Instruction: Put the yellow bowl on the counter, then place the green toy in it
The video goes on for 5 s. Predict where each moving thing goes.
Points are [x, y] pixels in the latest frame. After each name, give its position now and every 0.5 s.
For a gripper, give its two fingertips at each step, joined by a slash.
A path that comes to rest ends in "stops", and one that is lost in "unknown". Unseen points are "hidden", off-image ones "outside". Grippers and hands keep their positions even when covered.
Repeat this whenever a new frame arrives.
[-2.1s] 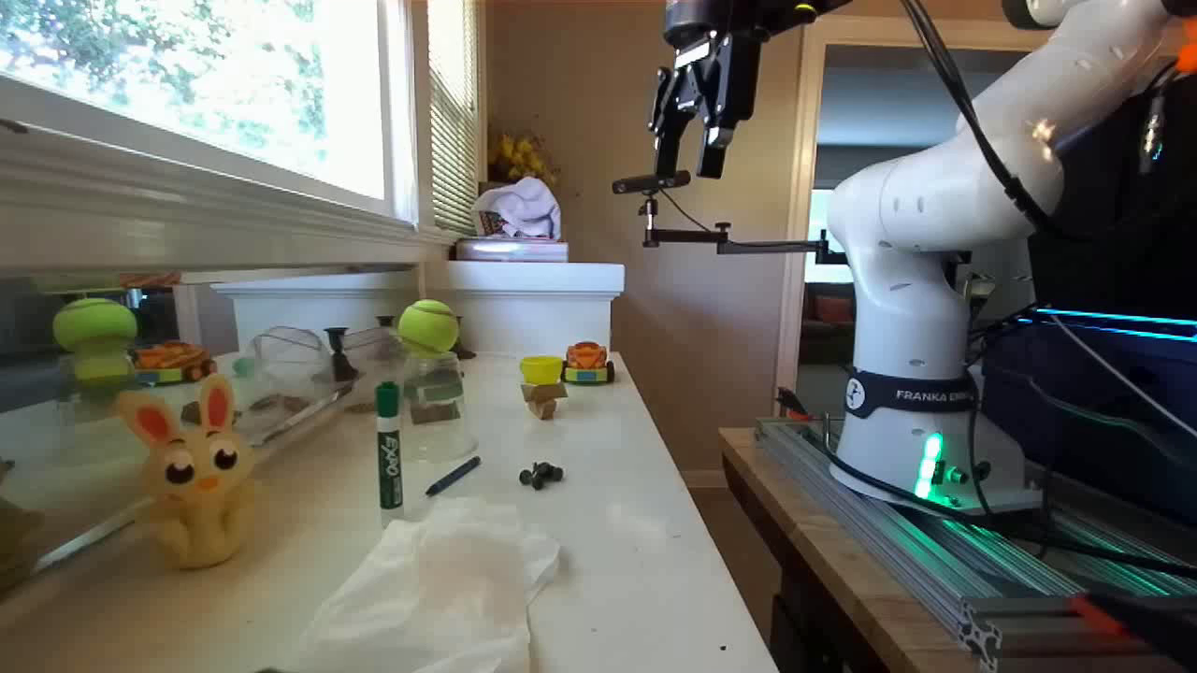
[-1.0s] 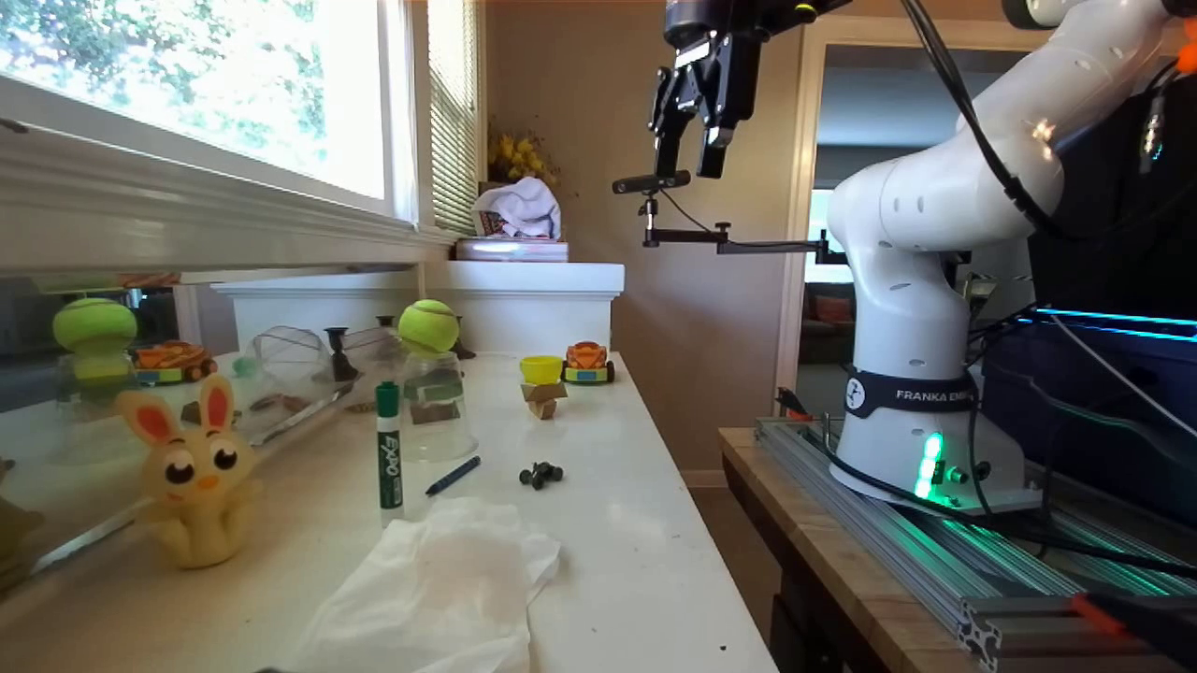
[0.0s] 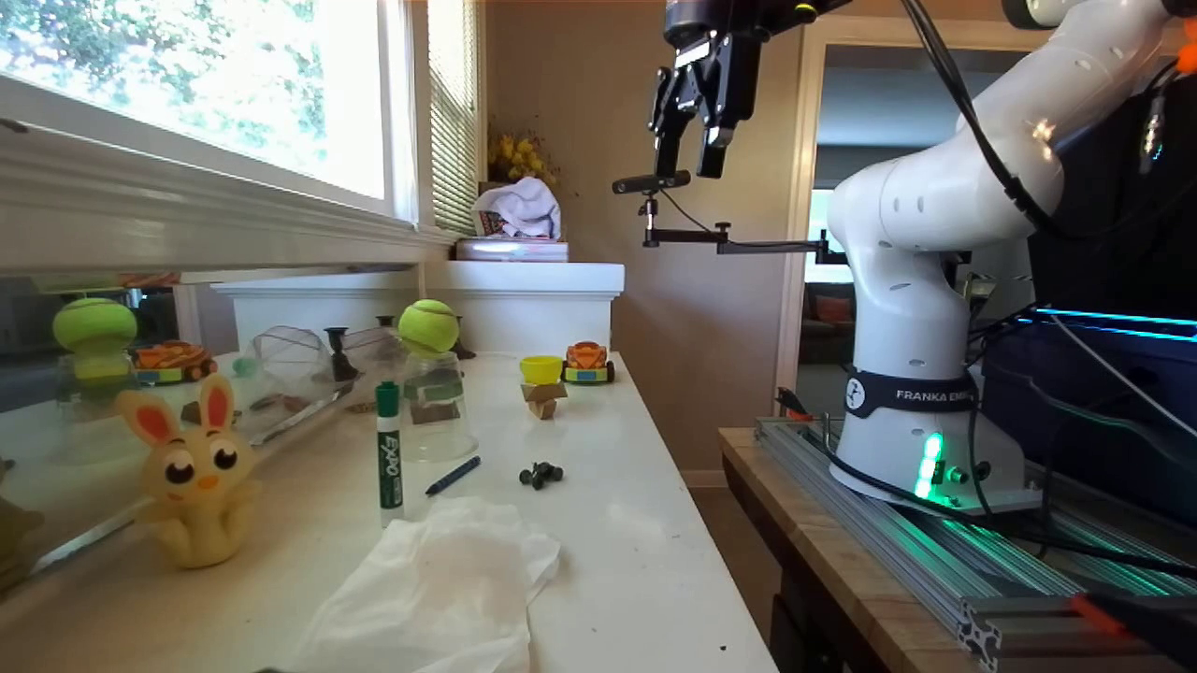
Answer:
gripper: [662, 177]/[701, 178] [664, 185]/[684, 180] [655, 182]/[670, 175] [646, 176]/[667, 169] [644, 221]/[640, 216] [616, 242]/[599, 235] [616, 242]/[599, 234] [608, 250]/[590, 244] [585, 275]/[565, 275] [574, 271]/[550, 273] [563, 286]/[541, 290]

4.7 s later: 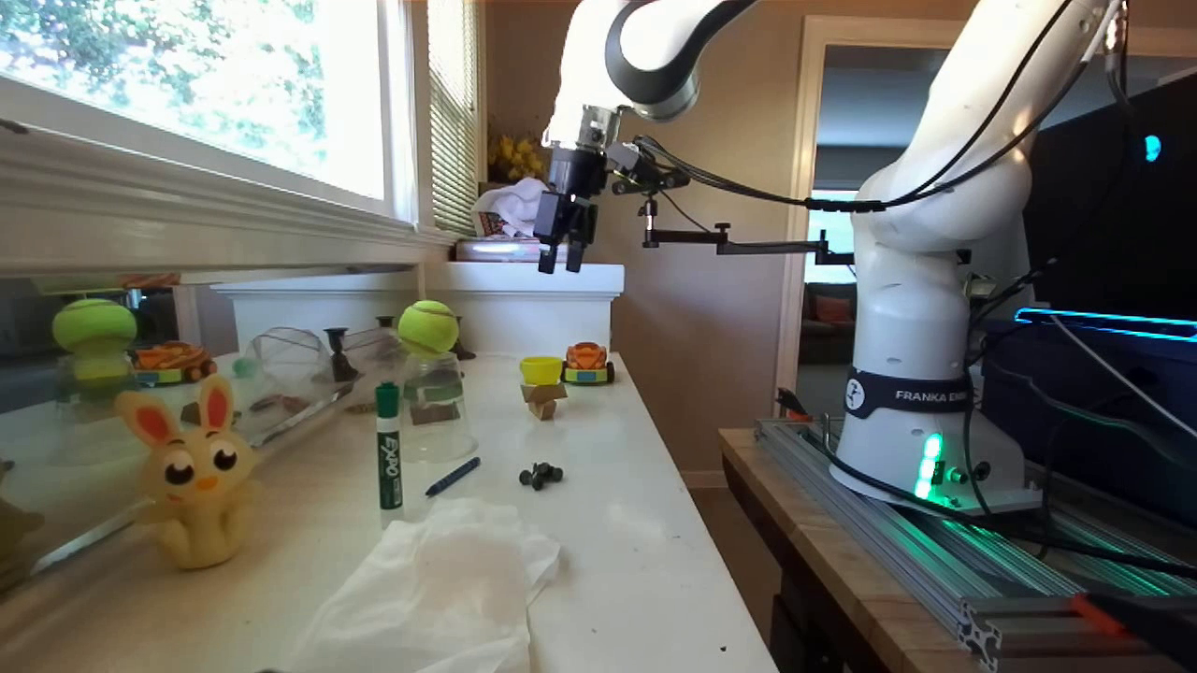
yellow bowl: [542, 372] [542, 372] [542, 372] [542, 372] [542, 372] [542, 372] [542, 372] [541, 372] [538, 372] [528, 369] [515, 372]
gripper: [571, 272]/[546, 274] [562, 295]/[540, 301] [552, 308]/[531, 316] [552, 312]/[531, 320] [558, 330]/[537, 341] [557, 350]/[541, 363] [555, 355]/[540, 367] [553, 359]/[539, 370] [547, 364]/[538, 372] [538, 362]/[529, 369] [516, 361]/[513, 370]

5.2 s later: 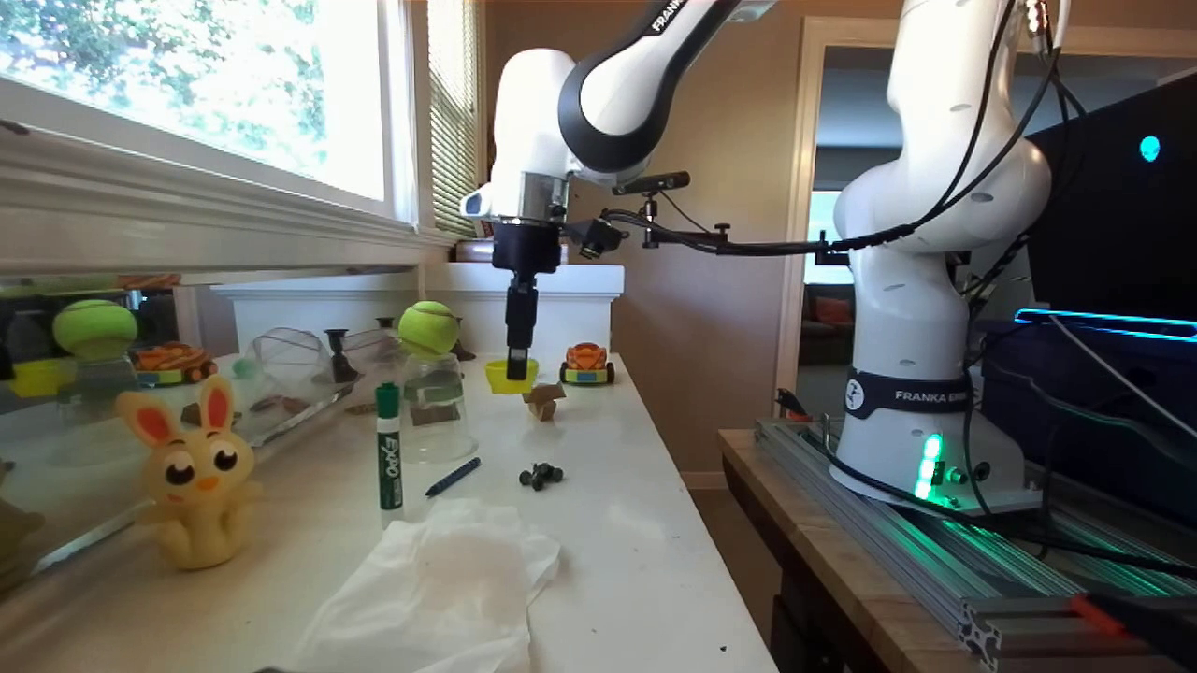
yellow bowl: [511, 376] [523, 402] [527, 413] [531, 422] stops
gripper: [516, 368]/[516, 378] [528, 394]/[530, 405] [532, 411]/[533, 422] [532, 402]/[534, 419] [525, 351]/[534, 364] [569, 293]/[558, 297] [572, 296]/[558, 301] [558, 301]/[540, 306] [534, 307]/[512, 313] [532, 324]/[506, 330] [527, 338]/[501, 345]

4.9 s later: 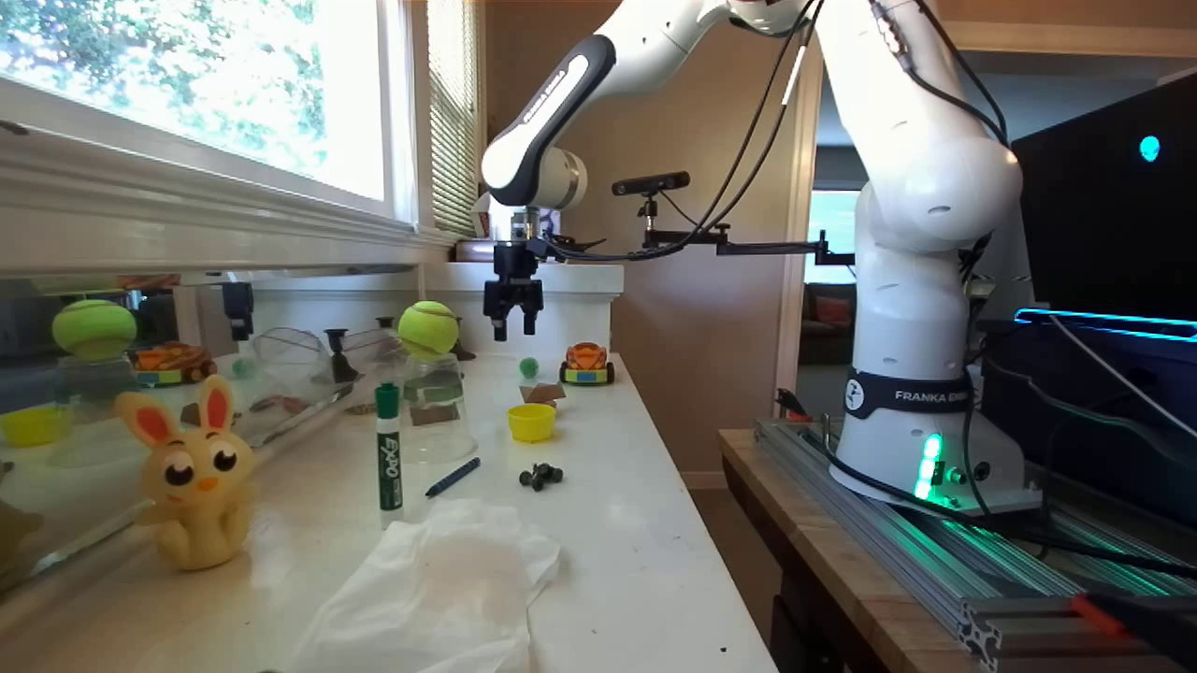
green spiky ball toy: [529, 368] [529, 368] [529, 368] [529, 368] [529, 368] [529, 368] [530, 368] [533, 369] [545, 375] [567, 383] [564, 388]
gripper: [530, 333]/[503, 340] [521, 347]/[494, 355] [522, 350]/[494, 359] [529, 354]/[499, 363] [536, 355]/[506, 364] [541, 358]/[511, 367] [539, 362]/[513, 370] [532, 369]/[522, 372] [529, 370]/[526, 371] [535, 358]/[514, 364] [545, 331]/[516, 339]

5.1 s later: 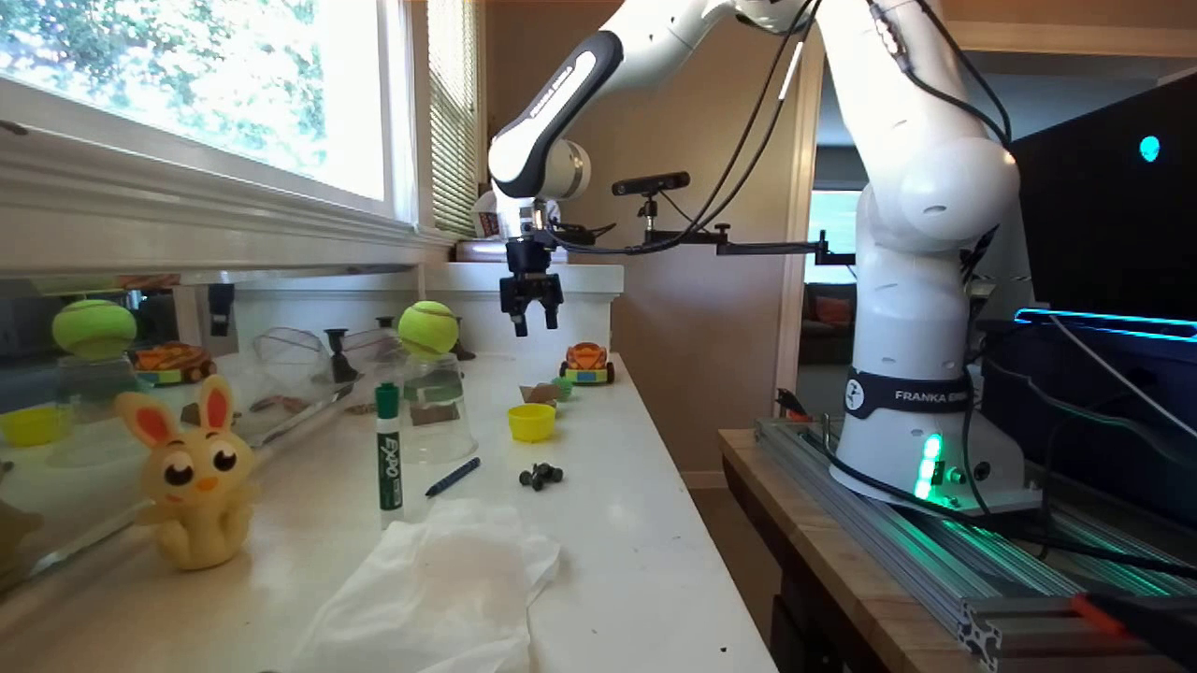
gripper: [552, 328]/[524, 336] [586, 333]/[561, 340] [603, 349]/[580, 357] [598, 354]/[576, 362] [592, 362]/[568, 370] [582, 368]/[557, 376] [572, 365]/[545, 373] [569, 369]/[543, 377] stops

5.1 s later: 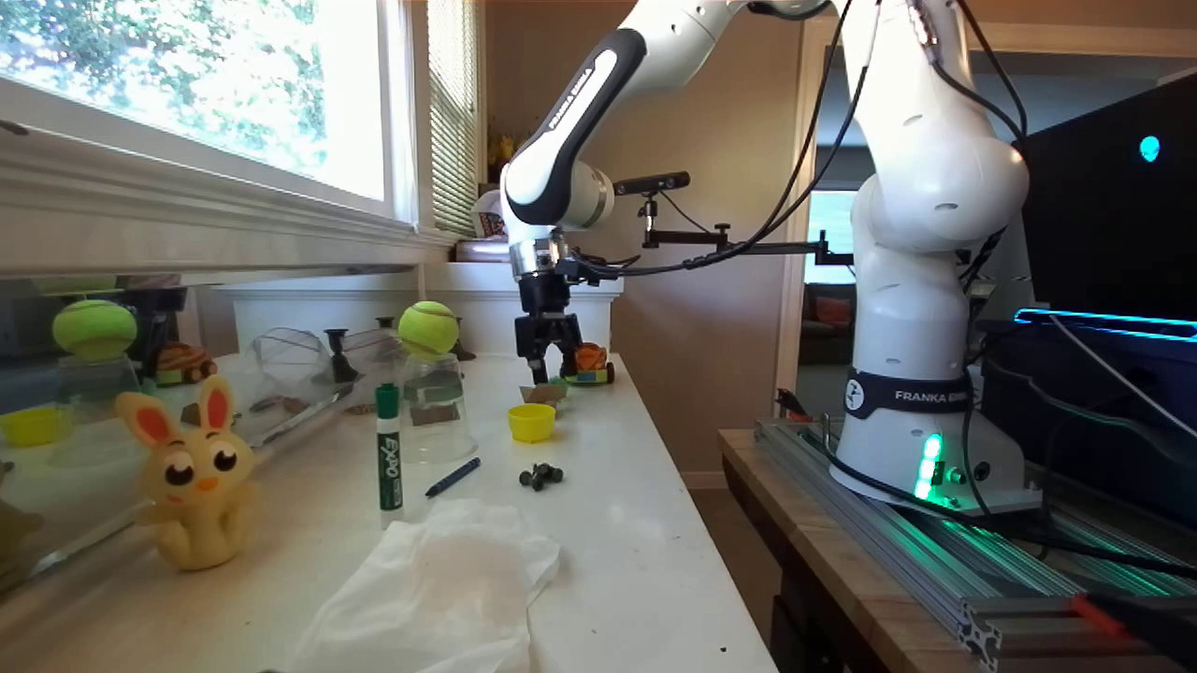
green spiky ball toy: [556, 389] [556, 389] [546, 391] [546, 391] [542, 383] [532, 357] [535, 348] [545, 350] [556, 353] [559, 364] [548, 374]
gripper: [572, 375]/[544, 384] [570, 381]/[549, 387] [565, 387]/[557, 389] [565, 388]/[560, 389] [560, 385]/[560, 385] [548, 361]/[547, 361] [556, 333]/[556, 333] [576, 339]/[576, 339] [580, 347]/[580, 347] [582, 360]/[582, 360] [570, 370]/[570, 370]

